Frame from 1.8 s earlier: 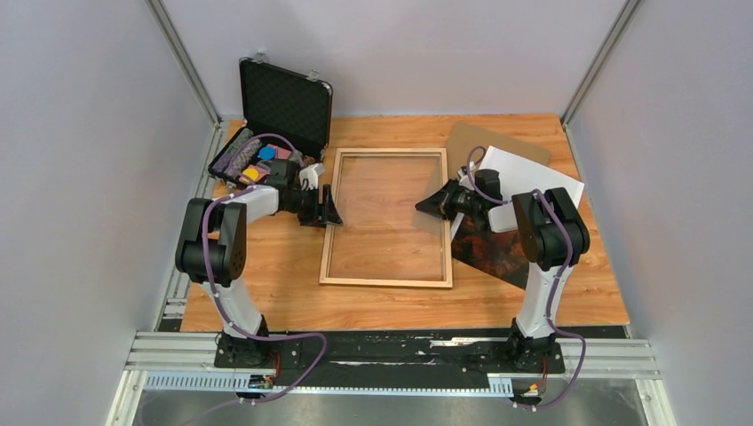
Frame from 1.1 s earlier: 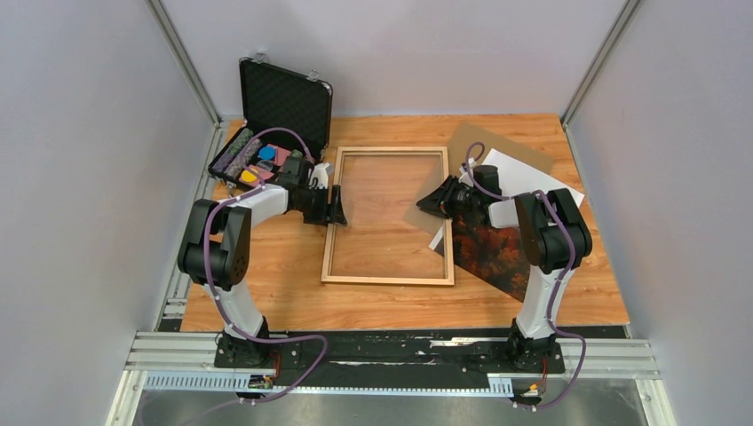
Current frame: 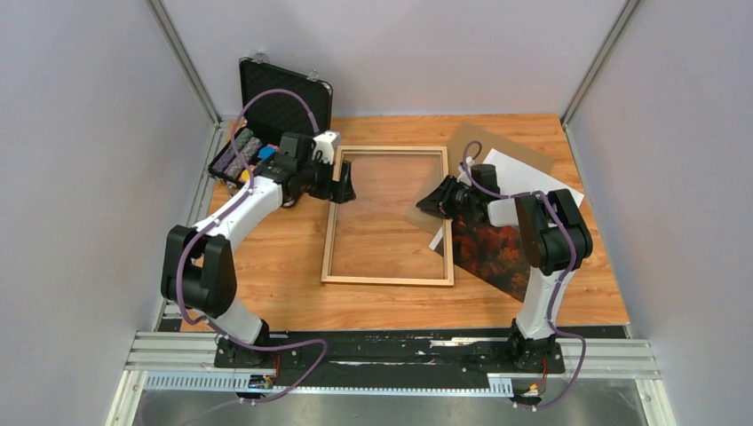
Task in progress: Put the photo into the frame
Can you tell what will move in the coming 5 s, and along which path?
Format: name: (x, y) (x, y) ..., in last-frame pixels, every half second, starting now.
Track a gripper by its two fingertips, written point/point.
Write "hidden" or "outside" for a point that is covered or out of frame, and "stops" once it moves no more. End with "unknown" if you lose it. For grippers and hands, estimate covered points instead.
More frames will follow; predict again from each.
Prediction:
robot's left gripper: (330, 190)/(355, 197) (348, 186)/(372, 196) (363, 189)/(386, 202) (375, 187)/(397, 203) (385, 191)/(406, 208) (387, 197)/(408, 215) stops

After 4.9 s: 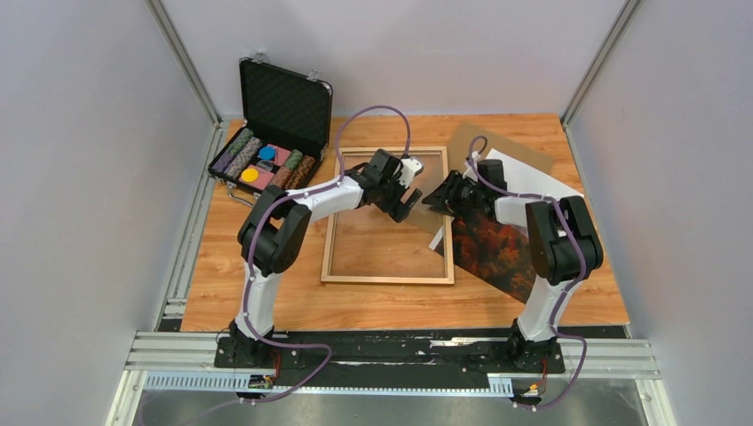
robot's left gripper: (387, 199)/(407, 216) (387, 199)/(407, 217) (387, 199)/(407, 217) (387, 200)/(407, 217) (389, 201)/(409, 218) (398, 207)/(415, 226) (385, 186)/(407, 206) (324, 162)/(352, 175) (317, 179)/(344, 190) (320, 189)/(346, 198) (325, 197)/(350, 205)
robot's right gripper: (424, 200)/(430, 206) (428, 199)/(434, 204) (435, 194)/(441, 200) (440, 189)/(447, 195) (444, 185)/(451, 190) (448, 184)/(456, 189) (449, 177)/(458, 180) (448, 159)/(458, 162) (444, 163)/(454, 164) (436, 160)/(446, 159) (432, 161)/(444, 160)

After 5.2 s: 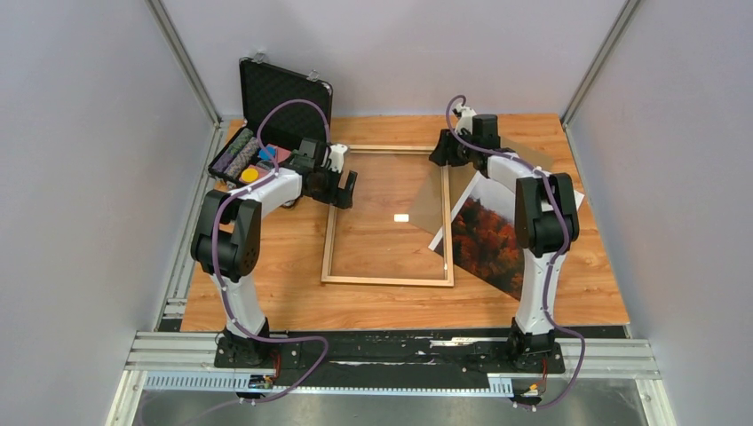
wooden picture frame: (389, 215) (389, 215) (389, 215) (387, 218) (383, 220) (380, 222) stops
clear glazing sheet: (389, 215) (389, 215) (389, 215) (387, 218) (383, 220) (380, 222) stops
robot's right gripper: (432, 158)/(443, 157) (431, 156)/(442, 155) (432, 153)/(443, 155) (433, 154)/(441, 160) (432, 158)/(437, 162) (431, 162)/(434, 164) (430, 167)/(431, 169) (425, 182)/(426, 183) (421, 195)/(423, 196) (416, 202)/(417, 203) (415, 198)/(416, 199)

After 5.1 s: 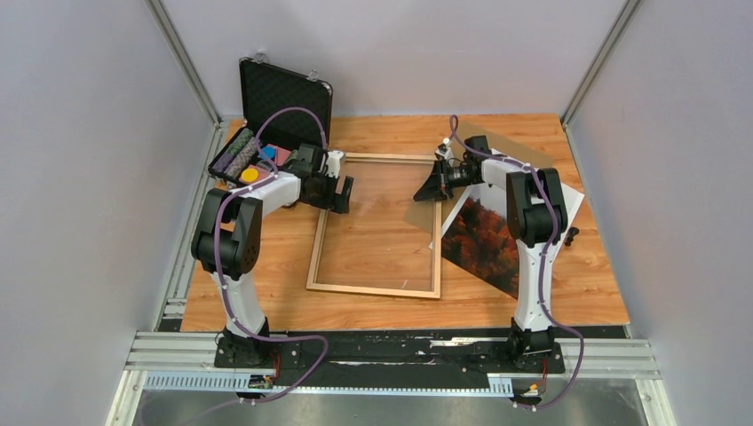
robot's left gripper: (324, 204)/(349, 211) (324, 205)/(349, 212) (326, 205)/(350, 212) (326, 204)/(351, 211) (326, 204)/(351, 212) (326, 205)/(350, 212) (324, 200)/(349, 208) (322, 192)/(347, 201) (314, 194)/(340, 202) (311, 193)/(337, 201) (308, 191)/(334, 200)
robot's right gripper: (414, 198)/(415, 198) (413, 196)/(414, 197) (414, 192)/(414, 193) (414, 192)/(414, 193) (413, 192)/(414, 192) (413, 192)/(413, 193) (413, 192)/(413, 192) (412, 193)/(412, 194) (413, 197)/(414, 202) (414, 208)/(417, 214) (409, 218)/(410, 220)

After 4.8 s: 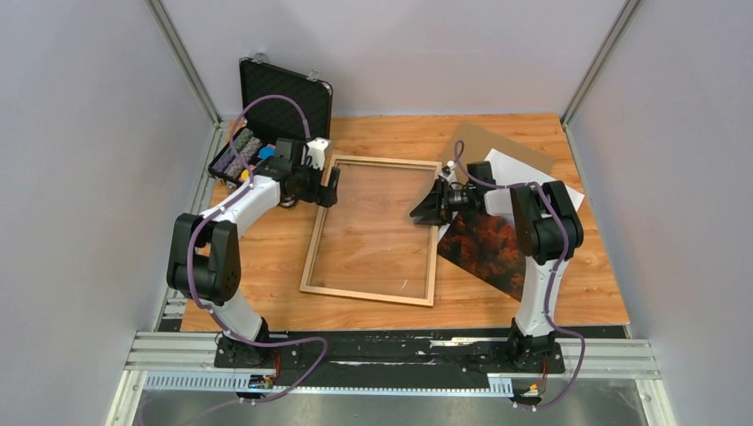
robot's left gripper: (309, 192)/(335, 200) (304, 195)/(330, 203) (303, 207)/(328, 215) (313, 216)/(336, 223) (320, 217)/(339, 222) stops

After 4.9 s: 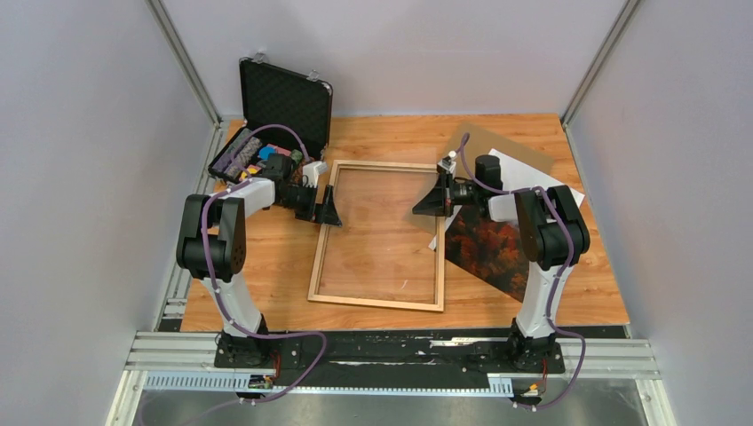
robot's left gripper: (324, 221)/(342, 225) (324, 221)/(342, 225) (324, 221)/(342, 224) (324, 220)/(342, 224) (324, 219)/(342, 222) (324, 218)/(342, 221) (320, 216)/(340, 220) (310, 196)/(333, 204) (354, 188)/(376, 202) (381, 209)/(401, 227) (378, 211)/(399, 229)

